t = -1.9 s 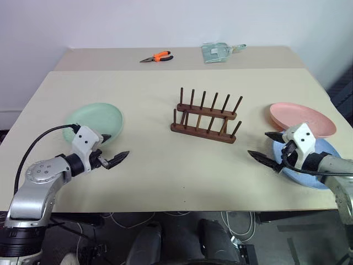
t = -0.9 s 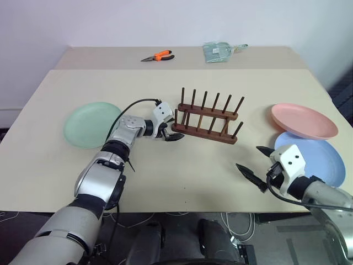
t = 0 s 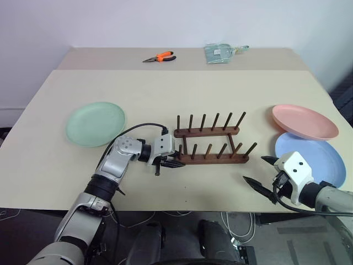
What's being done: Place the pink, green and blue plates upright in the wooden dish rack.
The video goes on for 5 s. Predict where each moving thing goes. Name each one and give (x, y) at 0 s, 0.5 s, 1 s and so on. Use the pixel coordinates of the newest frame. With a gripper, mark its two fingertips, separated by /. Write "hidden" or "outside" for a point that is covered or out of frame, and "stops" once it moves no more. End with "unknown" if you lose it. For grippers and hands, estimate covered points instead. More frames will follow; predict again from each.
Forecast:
wooden dish rack: (212, 143) (210, 142) (209, 134) (207, 125) stops
pink plate: (304, 121) (304, 121) (304, 121) (305, 120) (308, 114) (291, 67) (257, 64) (245, 99) (240, 105) stops
green plate: (94, 125) (94, 125) (94, 125) (94, 125) (94, 125) (94, 125) (94, 125) (94, 125) (92, 127) (97, 123) (136, 77)
left gripper: (186, 165)/(181, 154) (169, 168)/(167, 159) (188, 156)/(186, 154) (182, 144)/(180, 143) (194, 148)/(193, 146) (196, 148)/(194, 147) (194, 148)/(193, 147) (194, 151)/(186, 140) (93, 134)/(90, 128) (77, 138)/(75, 133) (107, 80)/(106, 77)
right gripper: (243, 176)/(260, 157) (242, 174)/(244, 170) (235, 155)/(239, 152) (244, 147)/(251, 139) (284, 138)/(288, 132) (281, 91)/(285, 88) (250, 83)/(256, 81) (248, 87)/(265, 81) (207, 102)/(226, 75) (183, 125)/(197, 94) (173, 128)/(182, 95)

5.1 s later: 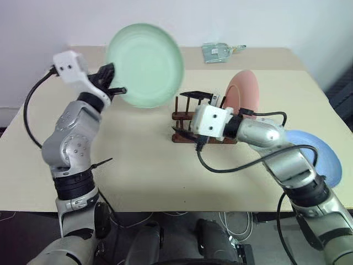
green plate: (145, 65) (168, 66) (205, 44) (215, 71) (212, 89) (212, 105) (213, 106) (213, 105) (210, 105) (208, 105) (211, 106)
blue plate: (309, 160) (306, 158) (306, 158) (306, 158) (306, 158) (309, 160) (313, 159) (319, 155) (262, 116) (204, 76) (188, 80)
left gripper: (114, 65)/(113, 63) (138, 62)/(137, 59) (135, 89)/(117, 84) (169, 157)/(157, 142) (175, 159)/(164, 142) (184, 162)/(173, 144) (190, 169)/(181, 150) (194, 174)/(186, 154) (176, 155)/(165, 138) (158, 136)/(144, 122) (155, 133)/(140, 120)
right gripper: (172, 127)/(179, 94) (176, 107)/(174, 101) (200, 84)/(204, 80) (208, 89)/(213, 87) (204, 98)/(210, 96) (223, 85)/(245, 64) (261, 129)/(273, 116) (293, 160)/(297, 155) (248, 108)/(252, 105) (203, 57)/(208, 55) (201, 56)/(212, 50)

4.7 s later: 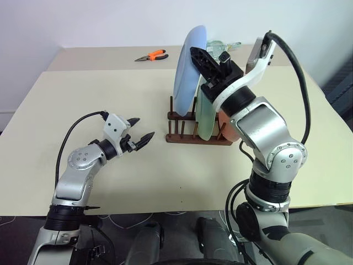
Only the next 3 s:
pink plate: (236, 107) (239, 107) (242, 108) (243, 108) stops
green plate: (206, 105) (215, 107) (224, 108) (226, 108) (226, 109) (221, 107) (216, 106)
blue plate: (190, 71) (187, 86) (185, 101) (185, 104) stops
left gripper: (155, 131)/(140, 118) (156, 134)/(141, 121) (156, 137)/(141, 124) (166, 155)/(154, 139) (177, 167)/(167, 148) (178, 169)/(168, 150) (177, 171)/(168, 152)
right gripper: (190, 49)/(195, 47) (209, 60)/(223, 52) (229, 72)/(251, 57) (244, 122)/(255, 114) (232, 137)/(234, 134) (228, 135)/(230, 132) (228, 137)/(229, 134)

